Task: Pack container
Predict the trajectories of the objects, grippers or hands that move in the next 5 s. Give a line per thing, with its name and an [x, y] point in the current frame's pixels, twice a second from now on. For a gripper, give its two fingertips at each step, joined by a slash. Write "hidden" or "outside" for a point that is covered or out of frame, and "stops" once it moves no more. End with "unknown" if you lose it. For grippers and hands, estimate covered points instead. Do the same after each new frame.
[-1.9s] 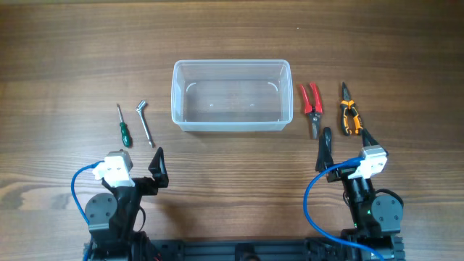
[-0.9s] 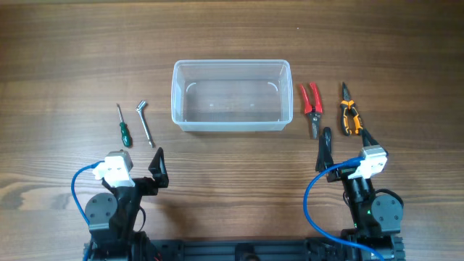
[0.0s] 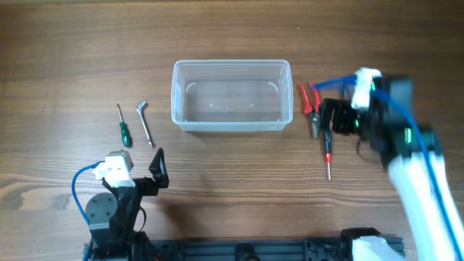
red-handled snips: [312, 108] [312, 108] [312, 108] [312, 108] [312, 108] [312, 108] [312, 77] [298, 49] [231, 84] [228, 107] [228, 116]
robot's right gripper: [320, 108]/[357, 108] [318, 100]/[345, 96] [317, 95]/[334, 93] [316, 89]/[331, 87] [311, 101]/[326, 100] [315, 105]/[323, 104] [320, 105]/[321, 104] [295, 42]/[296, 41] [226, 75]/[227, 73] [227, 102]/[228, 101] [227, 110]/[230, 103]

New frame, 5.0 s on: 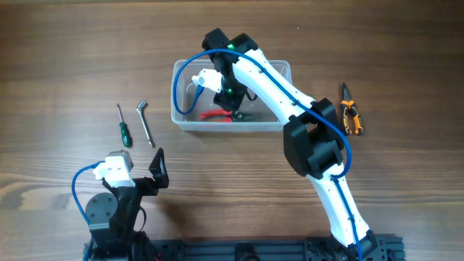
black and red screwdriver: hidden [328, 152] [328, 152] [328, 152] [328, 152] [328, 148] [328, 139] [328, 131] [320, 82] hidden [239, 102]
robot's right gripper: [227, 110]/[230, 103] [266, 86]/[276, 80] [331, 75]/[343, 74] [320, 111]/[332, 110] [327, 132]/[340, 132] [323, 141]/[335, 141] [321, 144]/[333, 144] [326, 142]/[328, 142] [316, 73]/[318, 72] [227, 88]/[228, 86] [229, 103]/[230, 100]

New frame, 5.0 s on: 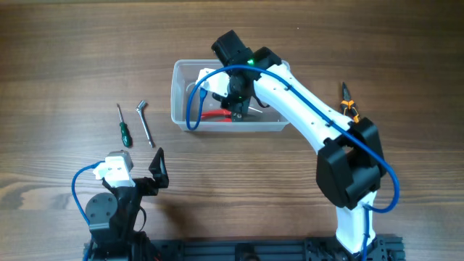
black and red screwdriver: [239, 102] hidden [245, 91] [245, 91] [245, 91] [245, 91] [245, 91] [245, 91] [245, 91] [245, 91] hidden
orange and black pliers: [351, 112] [351, 112] hidden [351, 112] [351, 112] [351, 112] [350, 114] [345, 52] [232, 76] [218, 97] [228, 96]
robot's right gripper: [229, 103]/[230, 100] [226, 104]/[229, 96] [257, 96]/[266, 91] [345, 107]/[359, 107] [342, 120]/[355, 120] [337, 125]/[349, 124] [342, 128]/[344, 128] [335, 66]/[337, 65] [230, 94]/[231, 92] [230, 110]/[231, 108] [238, 106]/[239, 104]

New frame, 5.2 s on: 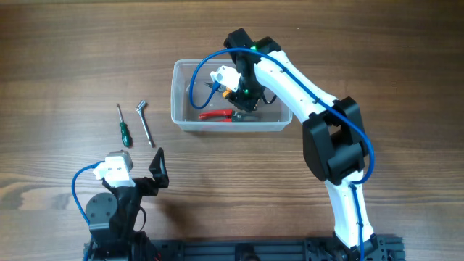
robot's left gripper: [124, 151]/[160, 150] [124, 151]/[160, 150] [124, 151]/[160, 150] [124, 151]/[160, 150] [124, 151]/[160, 150] [127, 155]/[162, 153] [116, 146]/[149, 138] [125, 107]/[156, 91] [135, 105]/[159, 86] [127, 120]/[154, 101] [123, 106]/[143, 97]
robot's right gripper: [241, 107]/[242, 105] [239, 109]/[245, 101] [265, 66]/[282, 61] [380, 50]/[421, 59] stops

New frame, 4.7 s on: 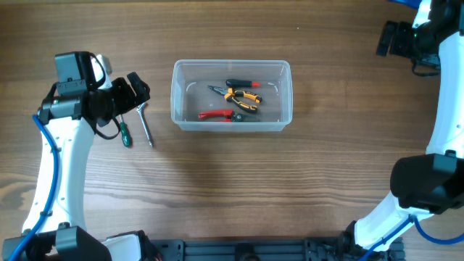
silver socket wrench: [145, 123] [145, 123] [145, 123] [145, 123] [145, 123] [140, 111] [132, 92] [142, 70] [203, 44] hidden [230, 103]
robot's left gripper: [118, 105]/[148, 88] [132, 112]/[149, 105] [140, 119]/[168, 107] [139, 112]/[168, 100] [133, 129]/[145, 125] [136, 127]/[148, 123] [145, 127]/[145, 127] [125, 61]/[125, 60] [226, 66]/[226, 66] [232, 94]/[232, 94] [229, 92]/[233, 99]

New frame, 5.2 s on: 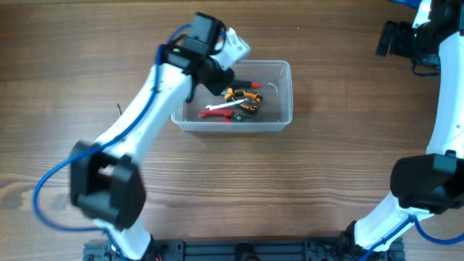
green screwdriver: [124, 128] [124, 128] [124, 128] [124, 127] [120, 105] [112, 68] [175, 58] [237, 72] hidden [215, 83] [215, 83]
robot's left gripper: [224, 72]/[230, 79] [130, 99]/[141, 98] [120, 152]/[132, 145] [117, 143]/[128, 136] [123, 138]/[125, 137] [106, 94]/[109, 93] [184, 65]/[186, 66] [225, 91]/[226, 93] [218, 93]/[228, 108] [151, 35]/[189, 46] [116, 37]/[156, 40]

